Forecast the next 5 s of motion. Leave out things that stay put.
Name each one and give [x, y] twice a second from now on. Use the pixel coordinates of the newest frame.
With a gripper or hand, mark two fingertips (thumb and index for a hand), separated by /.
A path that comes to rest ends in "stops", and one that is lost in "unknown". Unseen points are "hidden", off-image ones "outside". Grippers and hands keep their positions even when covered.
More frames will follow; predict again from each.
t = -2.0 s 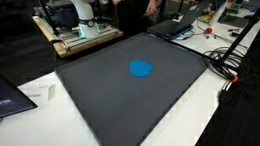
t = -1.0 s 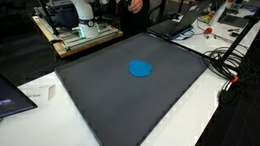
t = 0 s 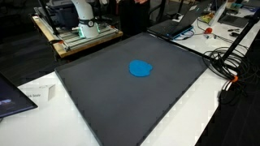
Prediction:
thin stick with teal tip: hidden hidden [135, 1] [133, 1] [137, 3] [144, 13] [146, 15] [146, 15] [155, 23] [158, 33] [160, 44]
human hand: [136, 1]/[135, 3] [135, 2]/[134, 4] [139, 7]/[138, 11] [149, 14]/[149, 18] [148, 11]/[147, 15] [155, 8]/[154, 11] [154, 6]/[153, 10] outside [149, 5]/[149, 9] [152, 5]/[151, 9] [154, 5]/[154, 9]
gripper: outside outside outside outside outside [146, 7]/[146, 6] [147, 7]/[148, 6] [148, 7]/[148, 7] [158, 15]/[158, 14] [166, 30]/[167, 30] [166, 44]/[168, 44]

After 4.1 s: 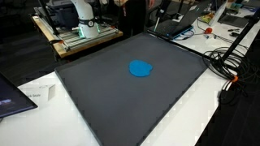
thin stick with teal tip: [157, 24] [158, 35] [160, 46] [160, 54] [156, 56] [154, 60] [154, 60] [152, 62] [153, 61] [153, 61] [154, 65]
human hand: [149, 5]/[149, 9] [152, 5]/[152, 9] [155, 5]/[154, 9] [156, 5]/[154, 9] [153, 6]/[152, 10] stops
gripper: [159, 17]/[159, 16] [167, 32]/[168, 32] [165, 45]/[167, 45] [164, 48]/[165, 48] [160, 52]/[161, 52] [158, 55]/[159, 55] [158, 55]/[159, 56] [156, 56]/[158, 57] [157, 53]/[158, 54] [157, 55]/[159, 56] [157, 60]/[159, 60]

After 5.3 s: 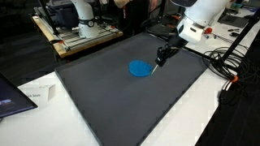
thin stick with teal tip: [155, 69] [156, 74] [150, 74] [149, 72] [148, 71] [146, 71] [144, 73] [142, 73] [141, 71] [141, 71] [141, 69]
human hand: [152, 7]/[151, 11] [151, 7]/[150, 11] outside outside outside outside outside outside [147, 6]/[146, 11] stops
gripper: [157, 64]/[159, 63] [157, 70]/[159, 69] [150, 69]/[152, 69] [148, 66]/[150, 65] [148, 65]/[150, 64] [146, 68]/[147, 66] [142, 70]/[143, 69] [138, 69]/[140, 68] [137, 68]/[138, 66] [137, 66]/[138, 65] [136, 64]/[138, 63]

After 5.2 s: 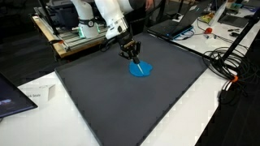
thin stick with teal tip: [140, 69] [141, 65] [138, 60] [138, 57] [137, 55] [136, 49] [139, 40] [143, 36] [147, 40] [148, 45] [145, 50]
human hand: [147, 6]/[146, 11] [146, 7]/[145, 11] [147, 8]/[146, 12] [152, 6]/[151, 10] [154, 6]/[153, 9] [155, 6]/[154, 10] [155, 7]/[154, 11] [154, 6]/[153, 10] [154, 6]/[153, 10] [154, 6]/[153, 10] outside
gripper: [136, 63]/[137, 62] [137, 59]/[138, 58] [135, 55]/[136, 54] [135, 50]/[137, 50] [135, 50]/[136, 50] [133, 44]/[135, 44] [137, 32]/[138, 32] [142, 29]/[144, 29] [145, 33]/[147, 33] [146, 40]/[147, 40] [141, 44]/[143, 44]

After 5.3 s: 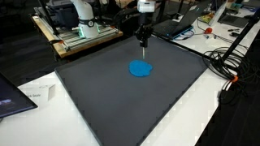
thin stick with teal tip: [143, 53] [144, 58] [145, 60] [146, 59] [146, 55] [144, 50] [141, 50] [142, 50] [141, 51] [145, 51] [145, 54]
gripper: [142, 47]/[144, 46] [143, 52]/[145, 52] [144, 55]/[146, 55] [145, 55]/[146, 55] [147, 48]/[148, 47] [143, 44]/[144, 44] [143, 42]/[144, 42] [142, 43]/[143, 44] [141, 44]/[142, 44] [146, 44]/[147, 44] [146, 46]/[147, 47]

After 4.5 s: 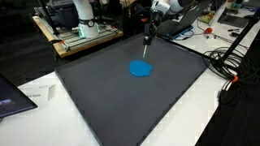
thin stick with teal tip: [145, 51] [145, 54] [145, 55] [150, 53] [156, 49] [154, 52] [152, 54] [151, 54] [150, 53] [148, 54] [147, 57]
gripper: [146, 44]/[147, 44] [147, 46]/[147, 46] [145, 49]/[146, 50] [151, 45]/[152, 46] [156, 41]/[157, 41] [153, 45]/[155, 45] [150, 48]/[151, 48] [148, 49]/[149, 48] [146, 47]/[147, 46] [143, 50]/[144, 49] [141, 55]/[143, 53]

